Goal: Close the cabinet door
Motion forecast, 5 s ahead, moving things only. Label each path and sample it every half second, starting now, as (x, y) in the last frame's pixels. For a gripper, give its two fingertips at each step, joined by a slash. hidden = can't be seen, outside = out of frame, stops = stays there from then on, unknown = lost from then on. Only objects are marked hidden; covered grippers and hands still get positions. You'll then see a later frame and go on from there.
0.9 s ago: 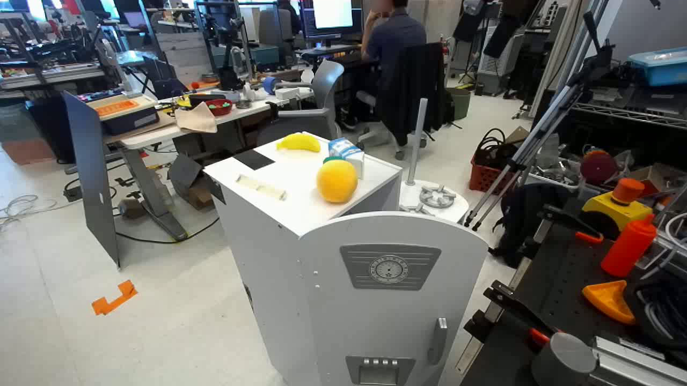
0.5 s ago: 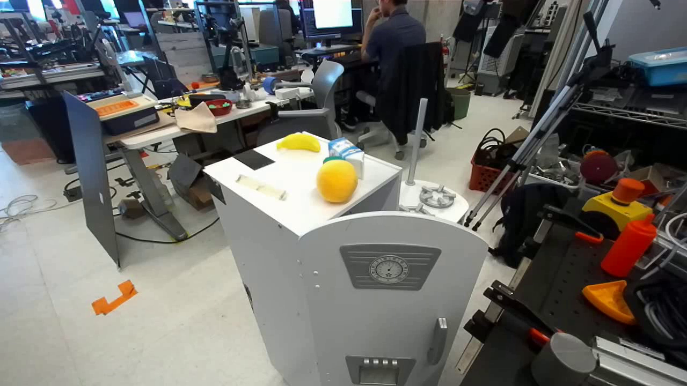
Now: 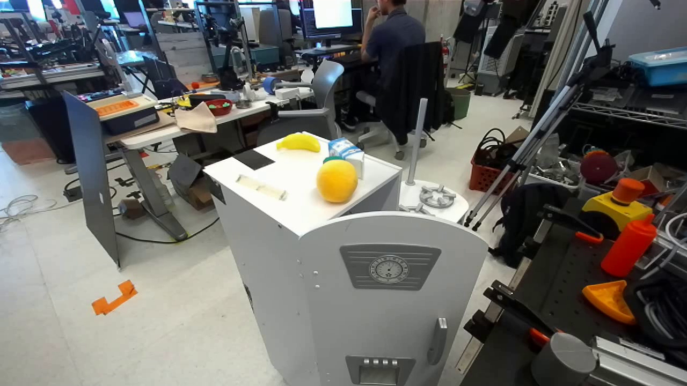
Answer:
white arched toy fridge door: (388, 301) (388, 301) (388, 301) (388, 301) (388, 301) (388, 301) (387, 298) (383, 290) (376, 280) (363, 269) (355, 263)
gripper: (491, 56)/(464, 42) (512, 118)/(492, 125) (485, 163)/(475, 179) (473, 173)/(481, 188) (491, 185)/(523, 200) (468, 215)/(506, 238) (459, 215)/(494, 237) (456, 201)/(483, 224) (448, 186)/(461, 204) (400, 178)/(395, 192) (397, 177)/(389, 196)

